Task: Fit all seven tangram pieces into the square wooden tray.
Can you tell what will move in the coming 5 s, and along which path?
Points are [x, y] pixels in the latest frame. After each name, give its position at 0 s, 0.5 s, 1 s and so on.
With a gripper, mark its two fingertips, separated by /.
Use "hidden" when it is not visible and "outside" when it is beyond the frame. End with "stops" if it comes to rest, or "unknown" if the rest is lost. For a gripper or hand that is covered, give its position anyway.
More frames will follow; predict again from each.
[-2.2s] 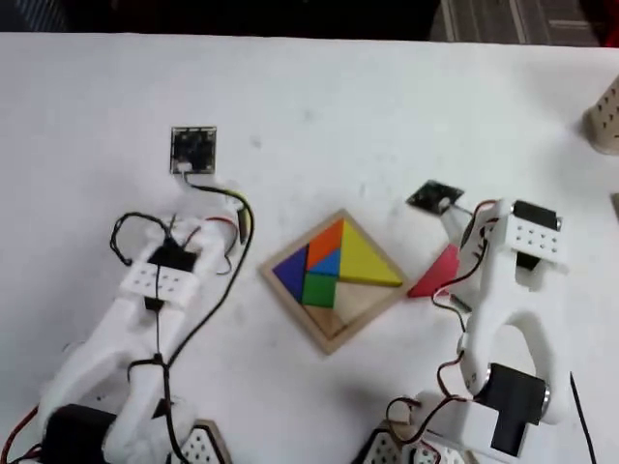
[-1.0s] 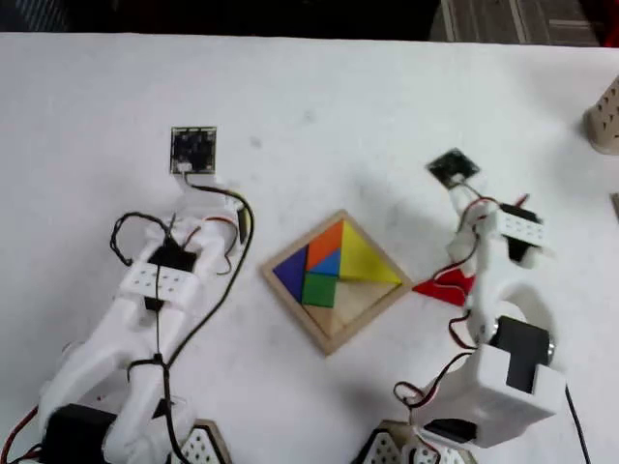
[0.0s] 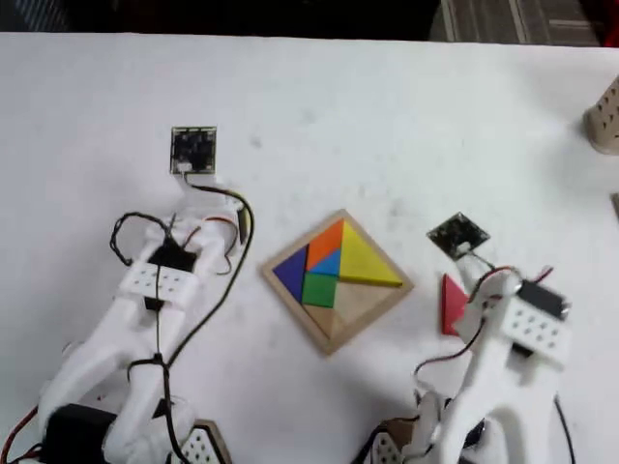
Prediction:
red triangle tangram piece: [463, 313] [462, 316] hidden hidden hidden [462, 314] [462, 313] [453, 311] [440, 308] [418, 299] [397, 292]
left gripper: [213, 221]/[199, 218] [233, 249]/[220, 245] [231, 246]/[218, 242] [231, 246]/[218, 242] [231, 246]/[218, 242] [231, 246]/[218, 242] [231, 246]/[218, 242] [233, 244]/[220, 240] [235, 241]/[221, 238] stops
right gripper: [466, 311]/[499, 326] [448, 321]/[486, 329] [438, 326]/[478, 326] [441, 328]/[479, 323] [445, 331]/[480, 321] [447, 325]/[480, 318] [447, 321]/[474, 309] [436, 313]/[463, 304] [420, 303]/[449, 300] [395, 293]/[426, 291] [372, 285]/[404, 283]

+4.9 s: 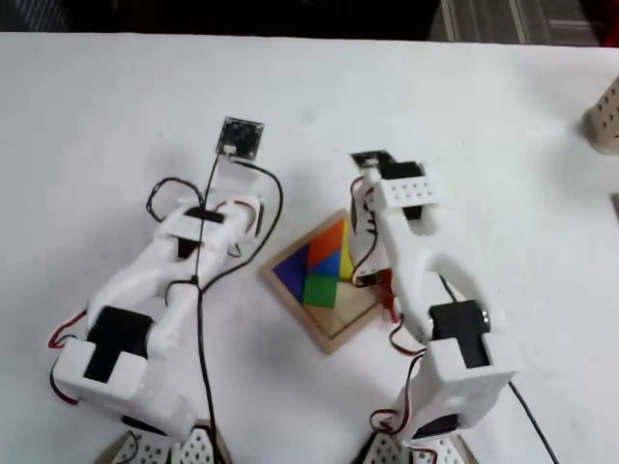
red triangle tangram piece: [400, 293] [384, 289] [374, 289] [368, 289] [367, 287] [360, 285] [339, 285] [333, 284] [333, 284] [340, 288] [348, 291]
left gripper: [233, 239]/[220, 235] [233, 239]/[220, 235] [233, 239]/[220, 235] [292, 271]/[280, 264] [360, 306]/[350, 296] [369, 310]/[360, 300] [353, 311]/[345, 301] [342, 308]/[333, 298] [311, 291]/[300, 283] [305, 287]/[293, 279] [319, 294]/[308, 285]
right gripper: [375, 284]/[407, 284] [359, 286]/[394, 280] [355, 267]/[390, 263] [401, 261]/[435, 261] [451, 265]/[484, 269] stops

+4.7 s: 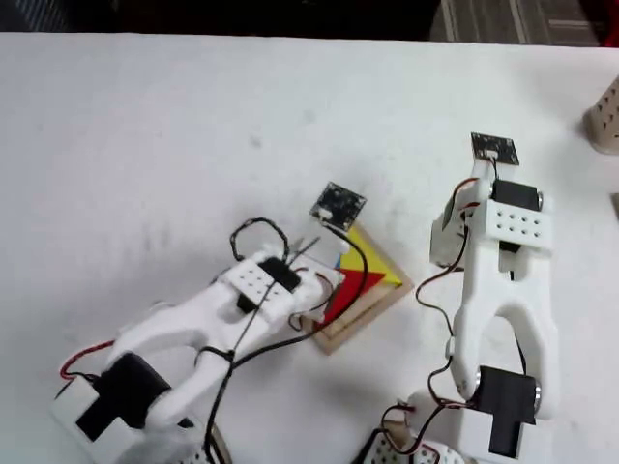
red triangle tangram piece: [344, 290] [350, 292] [356, 294] [357, 294] [357, 295] [357, 295] [357, 295] [357, 295] [358, 297] stops
left gripper: [313, 291]/[302, 282] [323, 297]/[313, 288] [334, 302]/[324, 293] [335, 304]/[325, 294] [336, 305]/[326, 296] [342, 310]/[332, 300] [348, 314]/[338, 305] [341, 298]/[331, 288] [349, 290]/[339, 280] [351, 297]/[341, 287] [352, 295]/[342, 285]

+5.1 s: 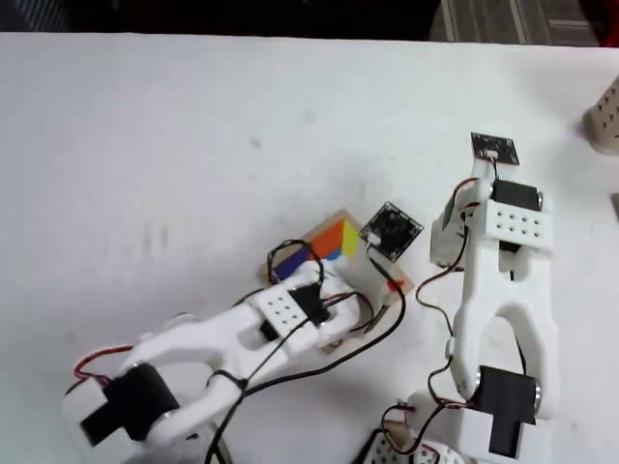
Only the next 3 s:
left gripper: [352, 294]/[342, 284] [329, 283]/[318, 274] [306, 271]/[294, 263] [282, 260]/[270, 252] [238, 284]/[225, 279] [193, 308]/[181, 305] [158, 327]/[145, 327]
right gripper: [454, 264]/[486, 269] [450, 262]/[481, 266] [447, 259]/[476, 262] [443, 257]/[471, 259] [436, 285]/[460, 286] [429, 312]/[448, 313] [424, 334]/[439, 334]

